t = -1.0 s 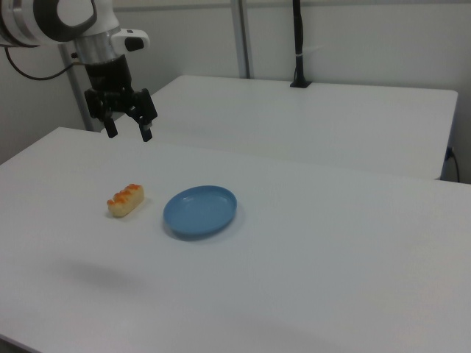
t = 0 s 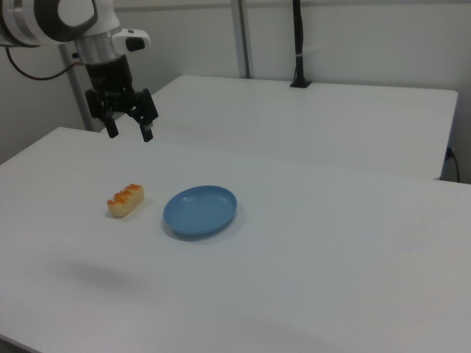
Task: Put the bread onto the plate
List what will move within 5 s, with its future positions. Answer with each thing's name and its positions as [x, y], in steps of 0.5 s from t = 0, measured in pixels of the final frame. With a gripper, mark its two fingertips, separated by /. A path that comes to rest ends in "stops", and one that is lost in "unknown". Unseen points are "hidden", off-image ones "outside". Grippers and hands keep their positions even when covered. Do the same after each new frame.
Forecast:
bread with orange topping: [126, 200] [126, 200] [126, 200] [126, 200] [126, 200] [126, 200] [132, 194] [138, 186] [146, 180] [171, 189] [196, 198]
gripper: [147, 140]/[116, 137] [142, 142]/[110, 138] [117, 140]/[90, 134] [119, 166]/[95, 160] [135, 188]/[111, 184] [133, 200]/[110, 196] [134, 206]/[118, 203] [133, 198]/[123, 196] [153, 186]/[143, 185] [203, 187]/[191, 187] [203, 204]/[191, 203]

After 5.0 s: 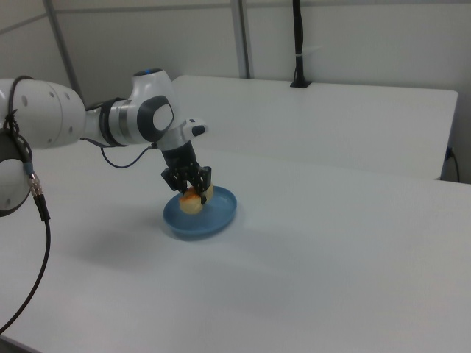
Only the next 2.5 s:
gripper: [203, 204]/[191, 203] [208, 210]/[192, 209] [214, 206]/[187, 205] [206, 176]/[178, 175] [176, 139]/[146, 137] [161, 132]/[130, 128]

